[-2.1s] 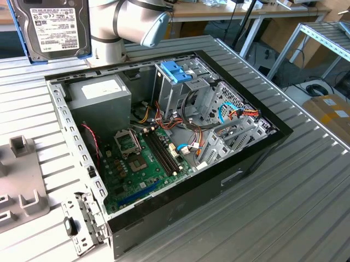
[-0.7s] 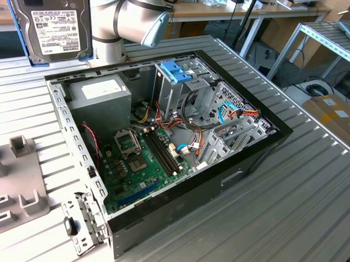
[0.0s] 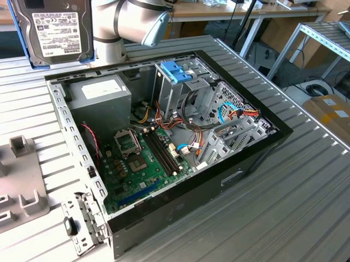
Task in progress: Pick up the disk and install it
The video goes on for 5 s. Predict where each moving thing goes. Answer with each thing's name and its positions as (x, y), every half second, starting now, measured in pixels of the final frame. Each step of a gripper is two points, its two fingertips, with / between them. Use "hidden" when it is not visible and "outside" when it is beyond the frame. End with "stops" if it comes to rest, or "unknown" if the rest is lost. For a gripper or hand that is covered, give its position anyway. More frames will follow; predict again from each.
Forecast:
hard disk in blue caddy: (53, 19) (53, 19) (54, 20) (54, 21) (55, 22) (56, 23) (56, 24) (56, 25) (57, 26) stops
gripper: outside/(37, 9) outside/(37, 10) (34, 0)/(38, 11) (34, 1)/(38, 12) (34, 2)/(39, 13) (35, 3)/(39, 14) (35, 4)/(40, 15) (36, 5)/(40, 15) (36, 6)/(41, 16) stops

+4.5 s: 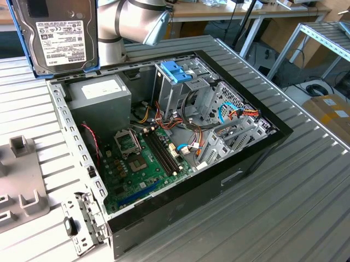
hard disk in blue caddy: (57, 27) (58, 28) (58, 29) (59, 30) (59, 31) (60, 32) (61, 34) (61, 35) stops
gripper: (37, 7)/(41, 18) (37, 7)/(42, 18) (38, 8)/(42, 20) (38, 10)/(43, 21) (39, 10)/(44, 22) (39, 12)/(44, 23) (40, 13)/(45, 25) (41, 14)/(46, 26) (41, 15)/(46, 27) stops

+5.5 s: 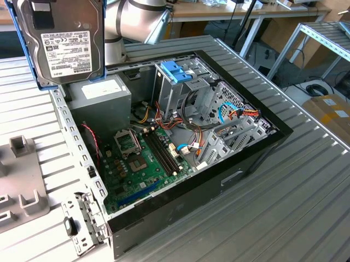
hard disk in blue caddy: (63, 38) (63, 38) (64, 39) (64, 40) (65, 41) (66, 42) (66, 43) (67, 44) (67, 45) stops
gripper: (42, 17)/(47, 29) (43, 18)/(48, 30) (43, 19)/(48, 31) (44, 20)/(49, 32) (44, 21)/(49, 33) (45, 22)/(50, 35) (46, 23)/(51, 36) (46, 24)/(52, 37) (47, 25)/(53, 38) stops

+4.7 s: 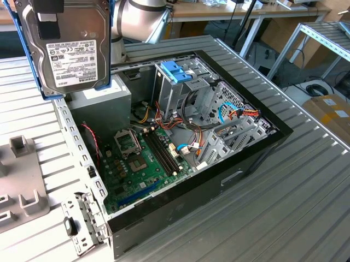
hard disk in blue caddy: (68, 46) (69, 48) (69, 49) (69, 50) (70, 51) (71, 51) (71, 53) (72, 54) (72, 55) (73, 56) (74, 57)
gripper: (48, 27)/(54, 39) (48, 28)/(54, 41) (49, 29)/(55, 42) (49, 30)/(55, 43) (50, 30)/(56, 44) (50, 31)/(56, 45) (51, 32)/(57, 46) (51, 33)/(57, 47) (52, 34)/(58, 48) (53, 36)/(59, 50) (53, 37)/(59, 51)

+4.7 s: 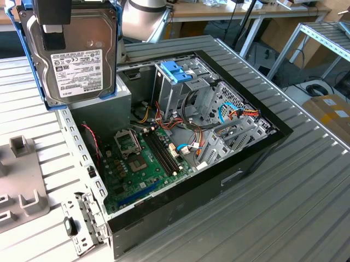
hard disk in blue caddy: (73, 56) (74, 58) (75, 59) (75, 61) (76, 62) (77, 63) (78, 65) (78, 66) (79, 67) (80, 69) (80, 70)
gripper: (53, 36)/(59, 50) (54, 38)/(60, 52) (54, 39)/(61, 53) (55, 41)/(62, 55) (56, 42)/(62, 57) (57, 43)/(63, 58) (57, 45)/(64, 59) (58, 46)/(64, 61) (58, 47)/(65, 62) (59, 49)/(66, 64) (60, 50)/(67, 66)

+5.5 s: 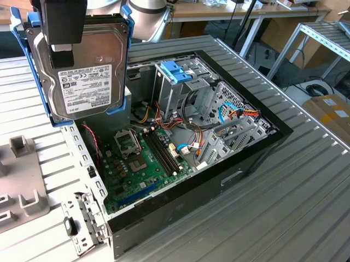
hard disk in blue caddy: (81, 71) (82, 73) (83, 75) (84, 77) (85, 78) (86, 79) (87, 81) (88, 83) (88, 85) (89, 86) (90, 88)
gripper: (61, 52)/(68, 67) (62, 53)/(68, 69) (62, 55)/(70, 71) (63, 57)/(70, 73) (64, 58)/(71, 74) (65, 60)/(72, 76) (66, 61)/(73, 78) (67, 63)/(74, 80) (67, 65)/(75, 82) (68, 67)/(76, 84) (69, 68)/(77, 86)

